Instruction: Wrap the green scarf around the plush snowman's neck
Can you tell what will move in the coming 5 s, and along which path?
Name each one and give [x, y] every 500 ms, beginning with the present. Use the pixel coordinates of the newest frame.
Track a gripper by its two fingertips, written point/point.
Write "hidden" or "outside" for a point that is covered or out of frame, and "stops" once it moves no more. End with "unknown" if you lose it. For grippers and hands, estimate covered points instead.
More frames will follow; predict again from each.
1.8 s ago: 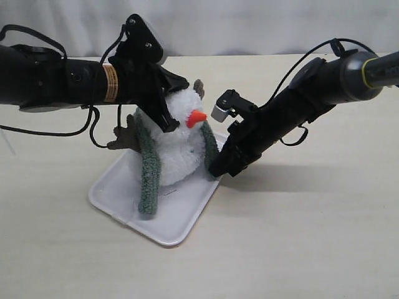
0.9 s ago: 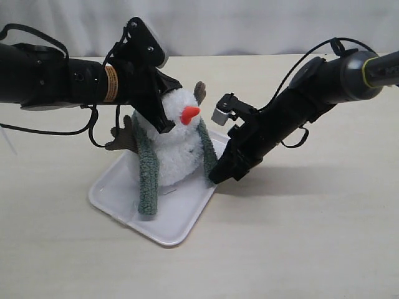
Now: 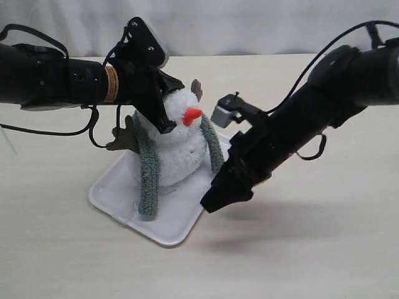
green scarf: [170, 156] [170, 155] [172, 154] [175, 153] [182, 145] [185, 143] [188, 149] [190, 156] [189, 156] [188, 156] [185, 159]
right gripper: [209, 211]/[203, 202] [156, 220]/[150, 202] [153, 226]/[146, 212] [163, 231]/[155, 224] [205, 209]/[198, 204] [208, 208]/[202, 203] [223, 193]/[217, 186] [241, 174]/[235, 166] [230, 173]/[224, 158] [224, 178]/[218, 171] [223, 197]/[217, 189]

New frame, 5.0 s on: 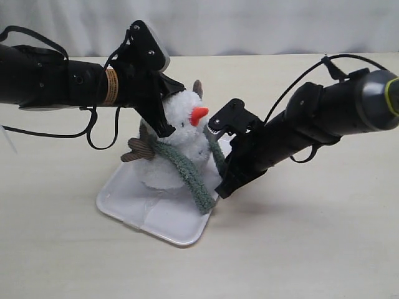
green scarf: [185, 159] [184, 159] [183, 157] [185, 152] [186, 147] [187, 148] [180, 154] stops
white plush snowman: [171, 139] [171, 139] [172, 139] [172, 139] [173, 139] [175, 141] [169, 136] [167, 133] stops
left gripper: [168, 133]/[183, 88] [168, 133]/[183, 88] [168, 133]/[183, 88] [168, 133]/[183, 88] [168, 133]/[183, 88] [168, 128]/[187, 92] [157, 103]/[171, 68] [95, 71]/[107, 49] outside outside outside
right gripper: [223, 197]/[217, 189] [207, 205]/[200, 192] [197, 212]/[189, 195] [209, 208]/[201, 197] [221, 205]/[213, 199] [234, 193]/[225, 187] [242, 162]/[236, 137] [262, 135]/[263, 89] [364, 133]/[335, 50] outside outside

